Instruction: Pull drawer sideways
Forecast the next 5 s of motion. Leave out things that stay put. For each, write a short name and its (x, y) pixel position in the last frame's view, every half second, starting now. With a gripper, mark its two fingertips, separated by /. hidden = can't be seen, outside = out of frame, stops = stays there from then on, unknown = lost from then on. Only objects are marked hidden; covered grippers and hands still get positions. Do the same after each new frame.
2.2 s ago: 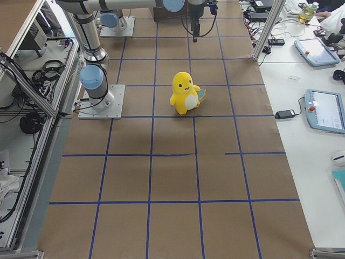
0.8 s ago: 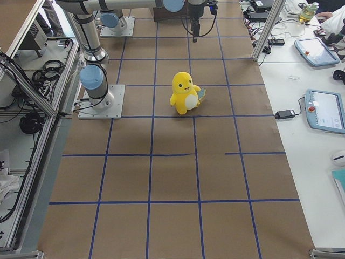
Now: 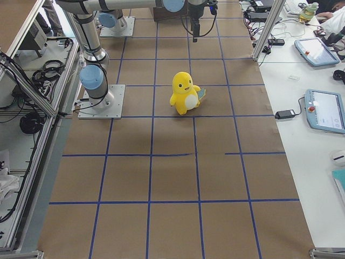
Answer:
robot's left gripper: outside/(187, 4) outside/(182, 9) outside/(178, 9) outside/(178, 7) outside/(178, 7) outside/(176, 5) outside/(176, 3) outside/(177, 0) stops

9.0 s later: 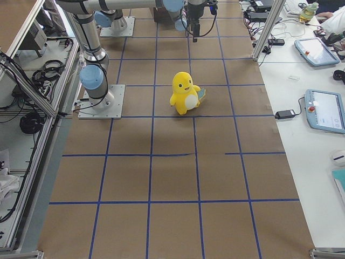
robot's left gripper: (182, 2)/(181, 5) (183, 3)/(182, 6) (183, 4)/(182, 5) (183, 4)/(183, 4) outside/(185, 2) outside outside outside outside outside outside

